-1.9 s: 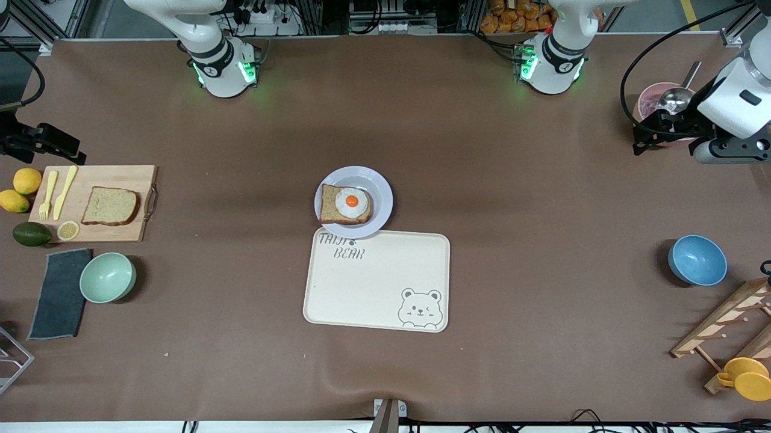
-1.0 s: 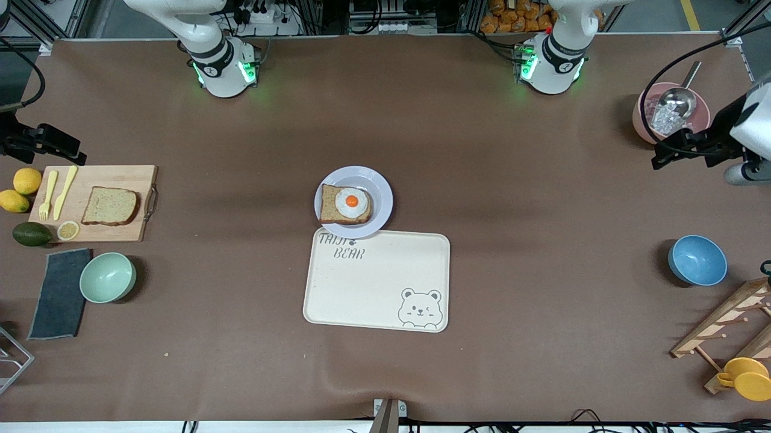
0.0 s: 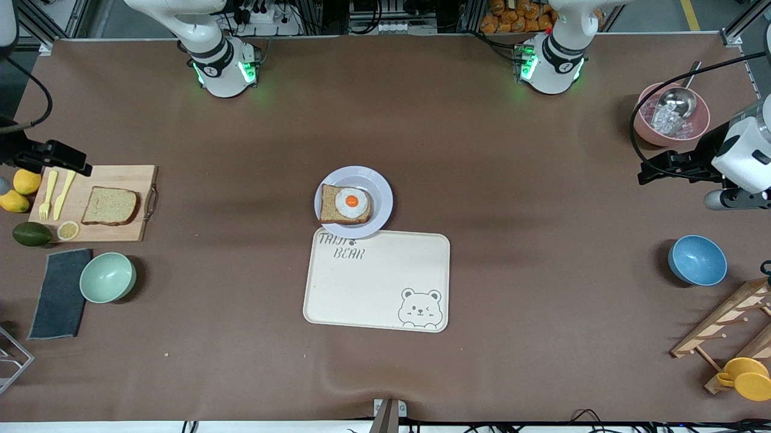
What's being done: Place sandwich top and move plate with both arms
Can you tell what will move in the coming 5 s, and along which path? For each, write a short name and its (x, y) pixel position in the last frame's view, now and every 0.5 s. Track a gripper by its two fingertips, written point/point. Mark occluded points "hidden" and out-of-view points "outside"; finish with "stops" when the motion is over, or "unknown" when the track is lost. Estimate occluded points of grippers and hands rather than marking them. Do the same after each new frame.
robot's right gripper: (42, 169)/(88, 171) (42, 203)/(83, 200) (37, 212)/(71, 205) (37, 211)/(69, 204) (48, 203)/(77, 201) (67, 204)/(95, 206) (72, 201)/(99, 204) (80, 201)/(99, 203) (88, 200)/(91, 200) (84, 200)/(85, 200) (71, 202)/(72, 202)

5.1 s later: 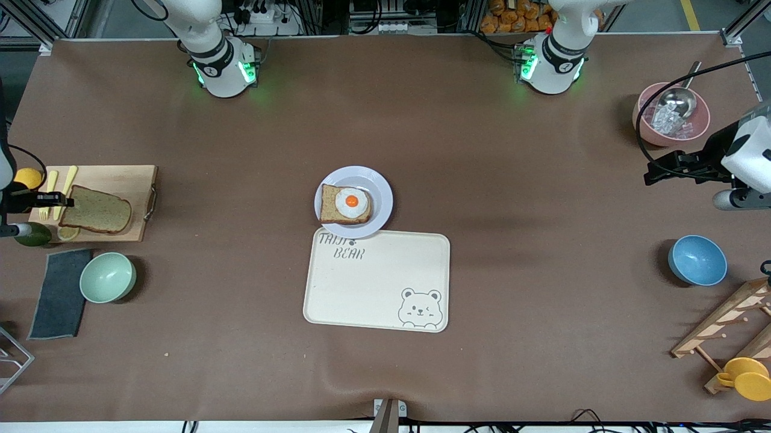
plain bread slice: (96, 210) (99, 213) (126, 220) (192, 220) (259, 209) (295, 200) (319, 195) (332, 192) (336, 194) stops
robot's left gripper: (647, 181)/(692, 179) (650, 182)/(696, 179) (650, 182)/(695, 180) (650, 182)/(696, 180) (649, 182)/(694, 180) (636, 192)/(672, 191) (581, 214)/(604, 212) (510, 229)/(530, 225) (476, 219)/(492, 213) (447, 208)/(464, 203) (415, 196)/(432, 191)
robot's right gripper: (70, 203)/(71, 202) (59, 203)/(60, 202) (93, 216)/(94, 216) (165, 218)/(166, 217) (232, 206)/(233, 206) (279, 194)/(280, 194) (294, 191)/(296, 191) (309, 186)/(311, 185) (314, 188)/(315, 188) stops

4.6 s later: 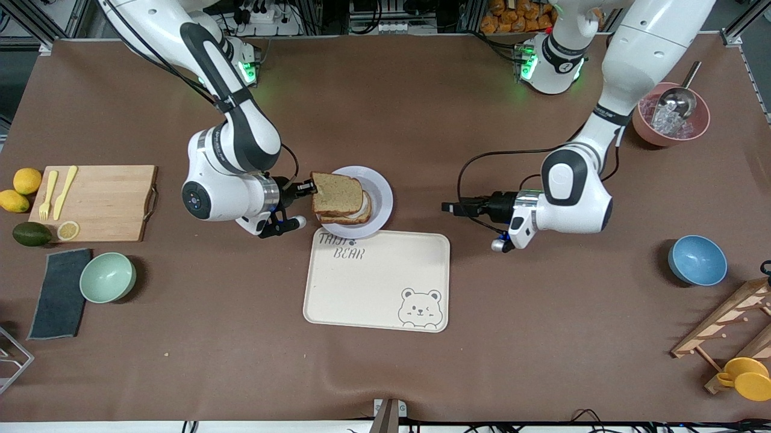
plain bread slice: (337, 195) (339, 196) (341, 197) (341, 198) (341, 198) (341, 198) (341, 198) (341, 198) (339, 201) (337, 207) (337, 210)
robot's left gripper: (442, 206)/(459, 201) (413, 197)/(430, 192) (411, 202)/(426, 198) (399, 200)/(413, 200) (386, 199)/(397, 201) (384, 202)/(393, 205) (382, 205)/(388, 207) (381, 207)/(385, 209) (378, 206)/(380, 207) stops
robot's right gripper: (315, 189)/(316, 188) (318, 188)/(319, 188) (313, 191)/(325, 187) (299, 197)/(324, 188) (267, 212)/(291, 203) (184, 224)/(215, 212) (86, 188)/(124, 183) (43, 155)/(85, 159) (22, 137)/(72, 141) (31, 143)/(80, 144) (23, 144)/(73, 143)

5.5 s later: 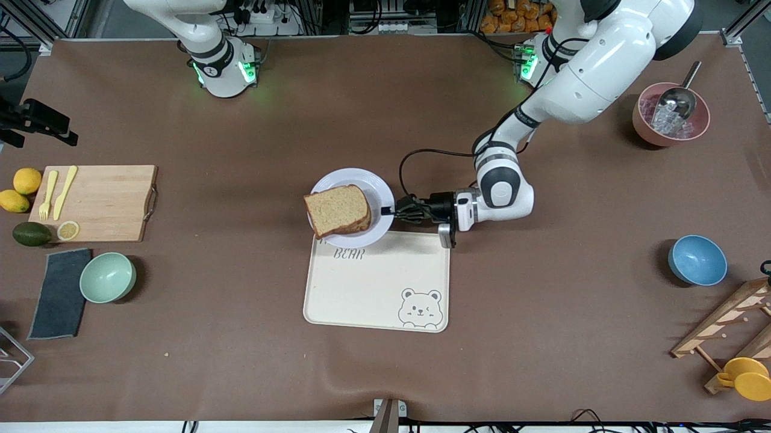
plain bread slice: (336, 210) (352, 240) (372, 273) (383, 289) stops
round pale lavender plate: (352, 208) (368, 236) (388, 265) (398, 280) stops
bread slice with egg topping: (342, 213) (358, 241) (378, 272) (388, 287) stops
robot's left gripper: (381, 212)/(381, 212) (394, 236)/(395, 236) (421, 266)/(421, 267) (429, 280)/(429, 280) (426, 277)/(426, 277) (425, 274)/(426, 275) (435, 267)/(443, 271) (468, 262)/(478, 265) (504, 259)/(520, 262) (575, 253)/(598, 258) (647, 227)/(690, 231)
robot's right gripper: (25, 143)/(74, 141) (33, 140)/(81, 137) (19, 150)/(68, 147) (15, 151)/(64, 149) (8, 149)/(57, 148) (3, 143)/(54, 145) stops

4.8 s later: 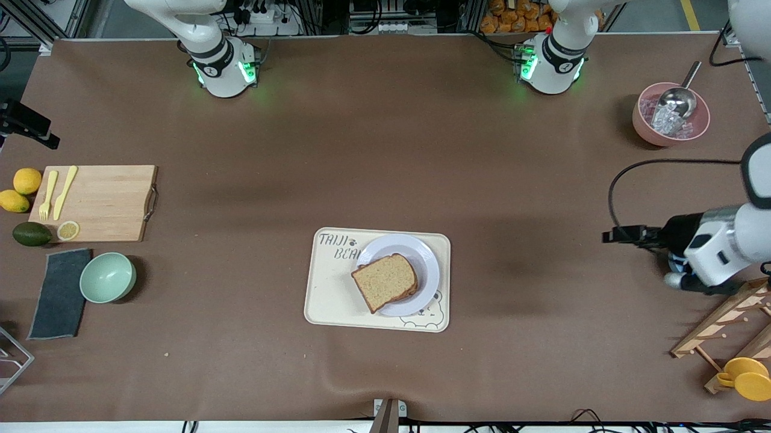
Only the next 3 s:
robot's left gripper: (605, 239)/(637, 243) (674, 219)/(722, 222) (682, 189)/(736, 190) (679, 174)/(733, 171) (680, 174)/(734, 171) (669, 169)/(719, 163) (662, 154)/(713, 149)

